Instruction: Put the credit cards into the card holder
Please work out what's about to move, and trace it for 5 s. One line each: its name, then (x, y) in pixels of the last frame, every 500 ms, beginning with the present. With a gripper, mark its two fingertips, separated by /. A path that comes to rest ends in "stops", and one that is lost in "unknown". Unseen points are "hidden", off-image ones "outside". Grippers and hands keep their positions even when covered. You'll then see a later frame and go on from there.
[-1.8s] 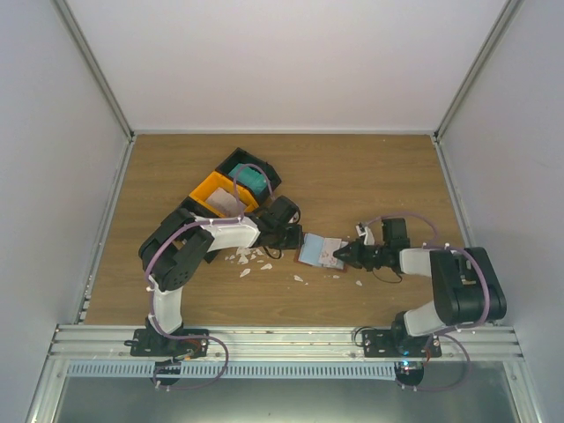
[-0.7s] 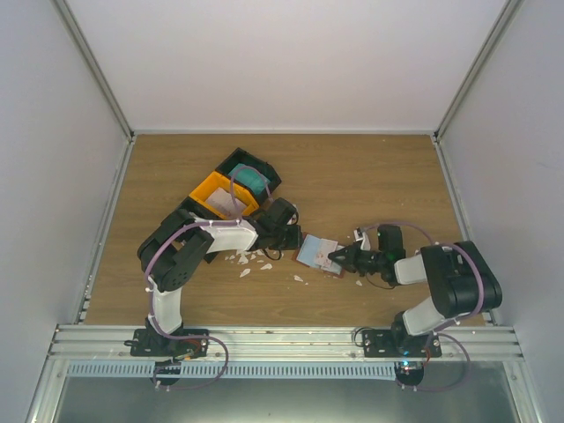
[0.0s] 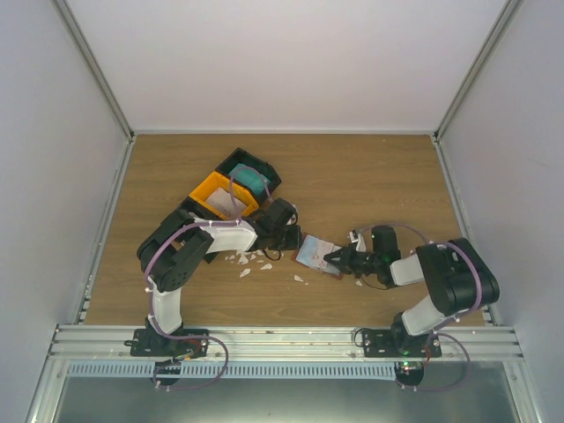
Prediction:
robot's left gripper: (298, 242)/(303, 242) (298, 242)/(302, 242) (298, 243)/(302, 242) (298, 243)/(302, 242) (298, 243)/(302, 243) (296, 243)/(300, 243) (295, 243)/(299, 243) (292, 251)/(297, 250) (296, 251)/(300, 251) (296, 259)/(298, 258) (297, 259)/(298, 259)
robot's right gripper: (325, 258)/(326, 259) (326, 262)/(326, 262) (322, 260)/(322, 261) (326, 257)/(326, 258) (322, 259)/(322, 259) (318, 258)/(318, 259) (315, 257)/(317, 259) (320, 251)/(329, 258) (319, 252)/(332, 258) (313, 255)/(328, 258) (309, 255)/(324, 258)

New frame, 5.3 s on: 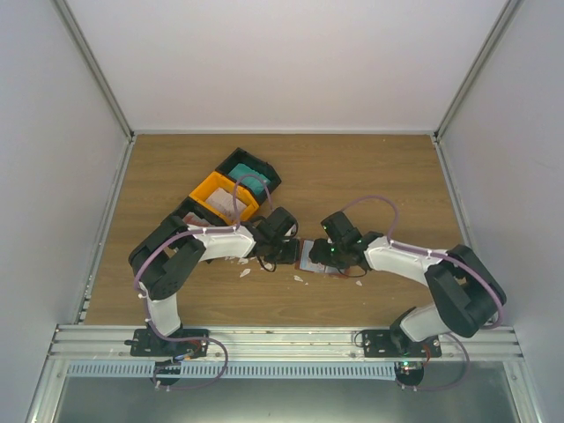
robot's left gripper: (297, 259)/(298, 259) (297, 261)/(299, 261) (299, 263)/(301, 263) (299, 266)/(300, 266) (298, 267)/(299, 267) (298, 267)/(299, 267) (295, 264)/(300, 264) (301, 256)/(310, 256) (300, 257)/(309, 257) (300, 261)/(309, 261) (304, 263)/(311, 263)
robot's right gripper: (309, 255)/(324, 259) (308, 255)/(322, 262) (315, 253)/(332, 257) (308, 264)/(325, 265) (310, 261)/(327, 263) (305, 264)/(321, 265) (315, 253)/(330, 254) (319, 264)/(331, 263) stops

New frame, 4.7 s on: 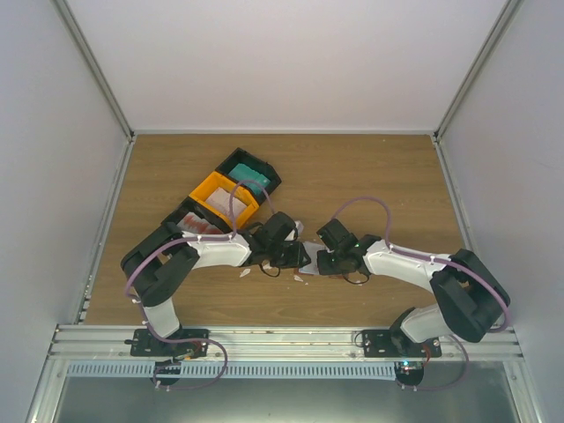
pale patterned credit card: (313, 258) (313, 257) (316, 256) (319, 256) (322, 255) stops
robot's left gripper: (303, 261)/(310, 261) (306, 264)/(309, 263) (305, 259)/(305, 259) (295, 260)/(303, 260) (306, 261)/(318, 261) (315, 257)/(332, 257) (303, 238)/(324, 242) (234, 225)/(249, 225) (203, 238)/(214, 236) (211, 233)/(224, 232) (209, 231)/(225, 230)
robot's right gripper: (320, 265)/(329, 265) (318, 265)/(327, 264) (323, 256)/(337, 257) (326, 253)/(340, 254) (330, 249)/(344, 251) (339, 243)/(354, 246) (332, 245)/(347, 246) (303, 240)/(318, 239) (276, 245)/(289, 242) (269, 245)/(282, 242) (269, 245)/(282, 242)

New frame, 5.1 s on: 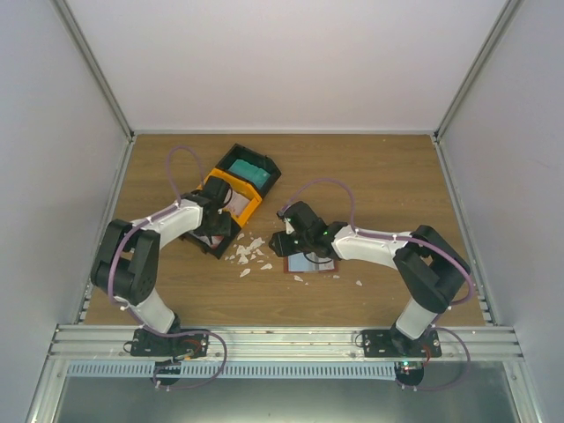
red and white credit card: hidden hidden hidden hidden hidden hidden (228, 217) (269, 235) (289, 246) (293, 247) (298, 250)
robot's left gripper: (208, 229)/(225, 229) (210, 230)/(225, 230) (216, 229)/(227, 229) (226, 232)/(238, 231) (229, 238)/(241, 238) (230, 236)/(231, 236) (224, 218)/(225, 218) (264, 239)/(264, 239) (283, 250)/(284, 249) (286, 249)/(287, 249) (294, 251)/(295, 251)
robot's right gripper: (269, 245)/(282, 242) (269, 245)/(282, 242) (270, 247)/(283, 244) (272, 249)/(284, 246) (272, 248)/(285, 246) (273, 247)/(286, 244) (274, 234)/(288, 231) (313, 239)/(331, 238) (326, 258)/(345, 257) (332, 264)/(348, 264) (334, 265)/(348, 265)

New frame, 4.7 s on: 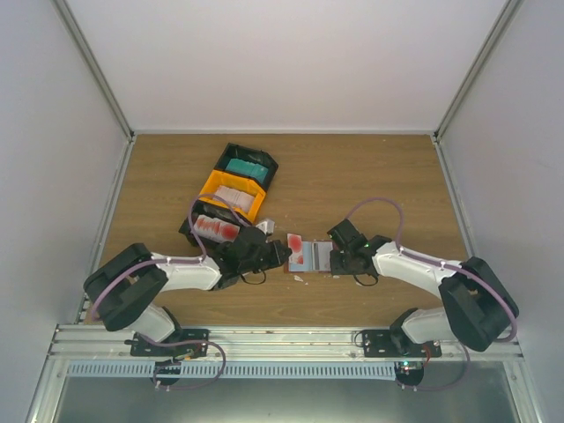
red and white credit card: (295, 249) (301, 250) (306, 252) (310, 255) (313, 256) (317, 256) (322, 255) stops
robot's left gripper: (290, 251)/(290, 251) (297, 251)/(297, 251) (300, 254)/(301, 254) (302, 258)/(302, 258) (307, 259)/(308, 259) (311, 257)/(312, 257) (316, 258)/(317, 258) (318, 259)/(322, 258) (303, 257)/(323, 256) (274, 218)/(296, 221) (240, 193)/(258, 193)
robot's right gripper: (333, 264)/(349, 264) (334, 265)/(348, 265) (333, 264)/(347, 264) (332, 264)/(347, 264) (330, 264)/(345, 264) (324, 266)/(339, 266) (322, 266)/(338, 266) (325, 264)/(341, 264) (331, 249)/(348, 250) (320, 235)/(337, 234) (302, 231)/(318, 230)

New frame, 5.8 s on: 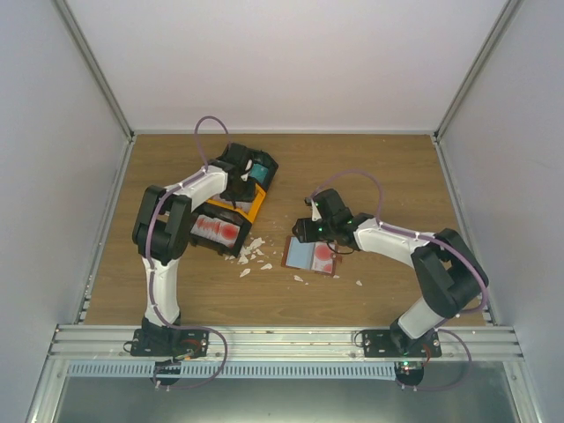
black bin of teal cards: (246, 167) (250, 168) (256, 170) (256, 170) (256, 170) stops
robot's left gripper: (238, 196)/(251, 197) (244, 198)/(252, 198) (252, 195)/(260, 195) (244, 197)/(253, 197) (245, 200)/(253, 201) (250, 200)/(256, 200) (253, 205)/(260, 205) (260, 209)/(266, 209) (259, 209)/(269, 209) (251, 205)/(266, 206) (256, 206)/(271, 209)

